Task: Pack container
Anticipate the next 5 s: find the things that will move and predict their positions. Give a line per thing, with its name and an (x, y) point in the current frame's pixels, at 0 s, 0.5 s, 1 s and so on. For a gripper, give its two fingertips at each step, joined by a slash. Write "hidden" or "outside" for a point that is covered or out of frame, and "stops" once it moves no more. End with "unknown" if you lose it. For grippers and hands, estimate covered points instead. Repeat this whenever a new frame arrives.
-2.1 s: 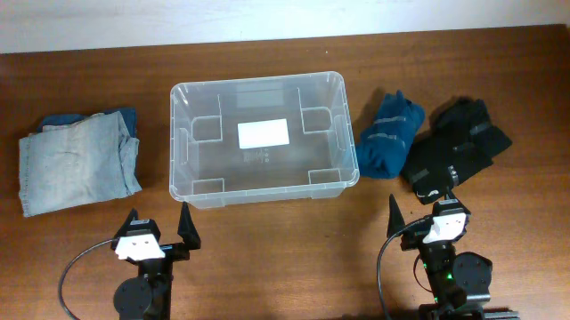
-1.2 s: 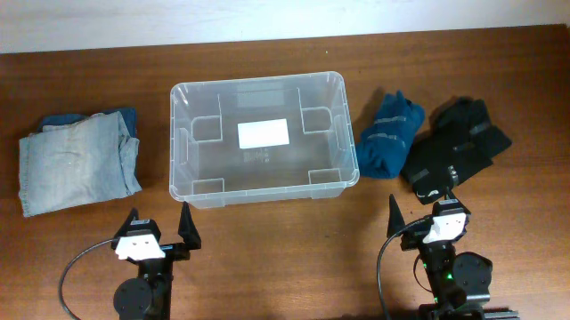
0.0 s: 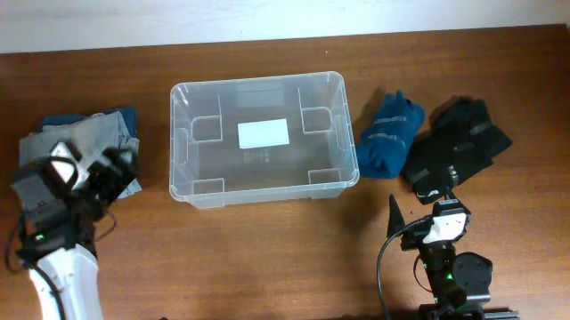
light blue folded jeans: (78, 164) (78, 164) (78, 164) (78, 164) (78, 164) (78, 164) (77, 158) (77, 145) (94, 106) (108, 64) (123, 47)
left gripper: (112, 149)/(135, 162) (93, 172)/(108, 177) (77, 189)/(84, 187) (74, 185)/(79, 183) (75, 186)/(81, 184) (66, 183)/(71, 182) (54, 178)/(59, 177) (47, 147)/(53, 146) (59, 95)/(65, 92) (69, 43)/(76, 40) (83, 9)/(91, 7)

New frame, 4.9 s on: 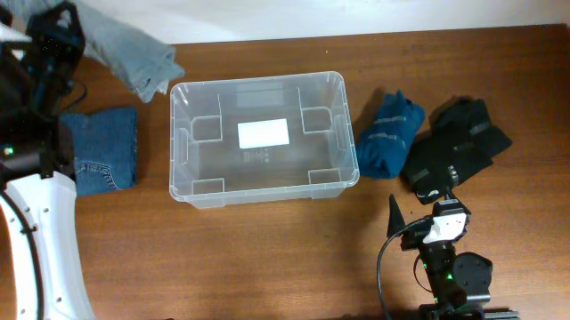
light blue folded jeans: (107, 43) (189, 64) (240, 78) (226, 80) (223, 73) (230, 76) (237, 100) (240, 100) (242, 100) (232, 91) (236, 105)
left gripper: (62, 7)/(69, 4) (167, 16)/(175, 18) (230, 59)/(237, 64) (226, 62)/(233, 68) (227, 62)/(234, 68) (235, 67)/(242, 72) (239, 78)/(246, 84) (240, 78)/(248, 84) (242, 78)/(249, 84) (242, 68)/(249, 73) (240, 75)/(248, 80)

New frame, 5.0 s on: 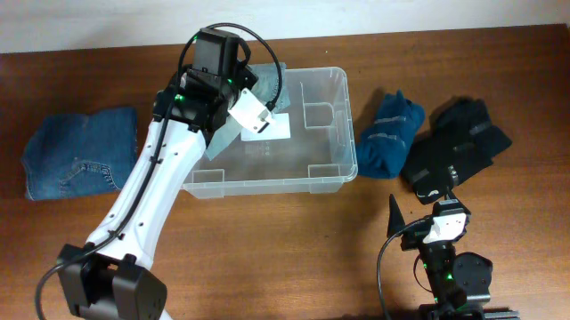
light blue folded jeans: (236, 105) (247, 119) (247, 121) (247, 121) (247, 121) (247, 121) (245, 123) stops
left gripper: (240, 75)/(248, 80) (236, 105)/(267, 97) (243, 154)/(272, 147) (246, 151)/(272, 147) (248, 149)/(272, 147) (249, 148)/(272, 147) (242, 148)/(269, 142) (240, 126)/(265, 123) (243, 117)/(265, 114) (245, 107)/(265, 106) (243, 97)/(265, 97)

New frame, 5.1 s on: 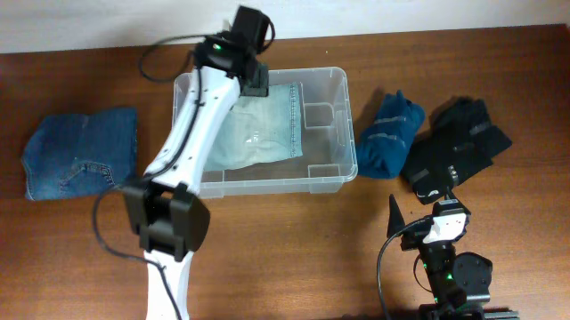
dark blue folded jeans: (81, 154) (81, 154) (81, 154) (82, 155) (83, 158) (91, 145) (126, 98) (187, 91) (215, 128) (234, 135) (261, 139)
left gripper: (242, 94)/(265, 94) (135, 119)/(162, 113) (139, 147)/(166, 140) (137, 153)/(160, 151) (131, 147)/(148, 145) (123, 130)/(135, 128) (131, 91)/(141, 90) (187, 84)/(197, 85) (222, 109)/(233, 108) (232, 112)/(249, 109) (233, 113)/(264, 106)

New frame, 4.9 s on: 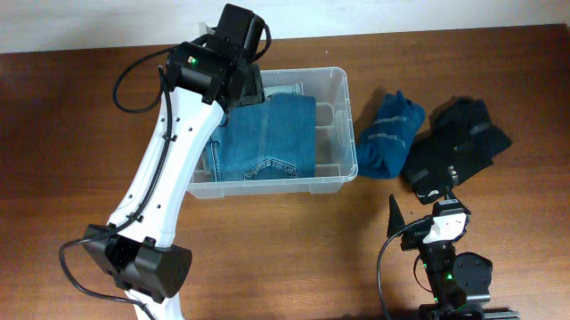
clear plastic bin: (263, 132) (263, 132) (263, 132) (263, 132) (255, 131) (247, 130) (239, 129) stops
light blue folded jeans: (247, 126) (247, 126) (247, 126) (247, 126) (241, 125) (235, 124) (230, 123) (230, 124) stops
dark blue folded jeans: (261, 139) (261, 139) (261, 139) (261, 139) (248, 137) (234, 136) (221, 135) stops
left gripper: (230, 108)/(262, 100) (235, 122)/(266, 119) (218, 128)/(249, 121) (201, 133)/(232, 123) (194, 124)/(226, 116) (186, 116)/(220, 110) (178, 107)/(214, 104) (203, 108)/(236, 106) (228, 110)/(258, 108) (226, 110)/(256, 109) (242, 34)/(242, 73)
right gripper: (392, 195)/(447, 188) (392, 195)/(447, 188) (392, 195)/(447, 188) (392, 195)/(447, 188) (392, 195)/(447, 188) (392, 195)/(447, 188) (392, 195)/(447, 188) (391, 195)/(446, 187) (389, 196)/(444, 187) (372, 204)/(422, 185) (376, 160)/(419, 135)

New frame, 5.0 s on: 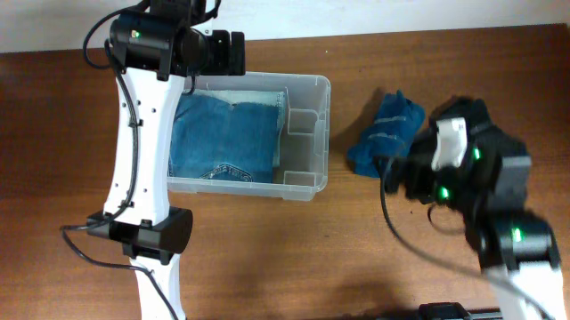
blue rolled garment: (389, 137) (388, 137) (389, 118) (358, 117) (304, 136) (293, 142) stops
black taped garment bundle: (444, 164) (444, 164) (444, 164) (444, 164) (444, 164) (444, 164) (444, 164) (441, 164) (433, 155) (382, 114) (252, 73)
left gripper: (242, 34)/(242, 73) (175, 37)/(182, 74) (141, 36)/(150, 72) (127, 36)/(137, 72) (114, 39)/(125, 75) (111, 39)/(123, 76) (111, 39)/(123, 76) (109, 36)/(120, 73) (106, 32)/(118, 68) (98, 26)/(112, 63) (74, 33)/(91, 68)
right gripper: (376, 160)/(419, 135) (383, 152)/(403, 129) (391, 124)/(398, 106) (360, 118)/(365, 105) (302, 137)/(310, 126) (354, 120)/(363, 103) (447, 108)/(461, 84) (444, 143)/(451, 122) (436, 162)/(438, 145) (387, 124)/(389, 108) (253, 92)/(256, 76)

